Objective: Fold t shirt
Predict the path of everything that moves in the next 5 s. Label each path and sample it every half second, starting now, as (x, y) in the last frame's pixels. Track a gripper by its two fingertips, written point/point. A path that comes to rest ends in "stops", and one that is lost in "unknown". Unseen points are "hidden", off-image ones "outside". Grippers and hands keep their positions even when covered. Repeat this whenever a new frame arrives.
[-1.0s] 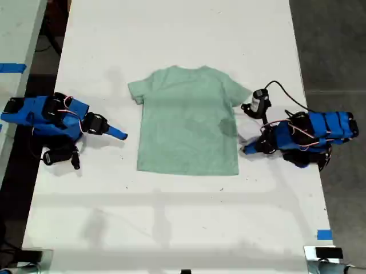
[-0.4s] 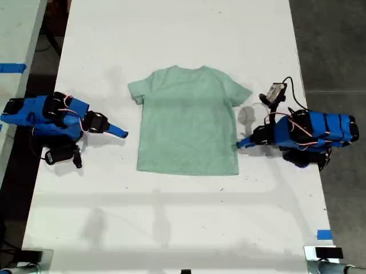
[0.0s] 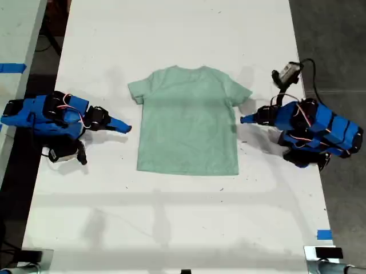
robot's left gripper: (129, 133)/(130, 133) (127, 125)/(127, 125) (127, 125)/(127, 125) (127, 125)/(127, 125) (127, 125)/(127, 125) (131, 120)/(131, 120) (128, 109)/(128, 109) (127, 114)/(127, 114) stops
robot's right gripper: (248, 119)/(244, 118) (257, 95)/(247, 91) (253, 92)/(251, 92) (219, 88)/(218, 88) (208, 98)/(198, 98) (243, 125)/(241, 124) (248, 136)/(246, 136) stops

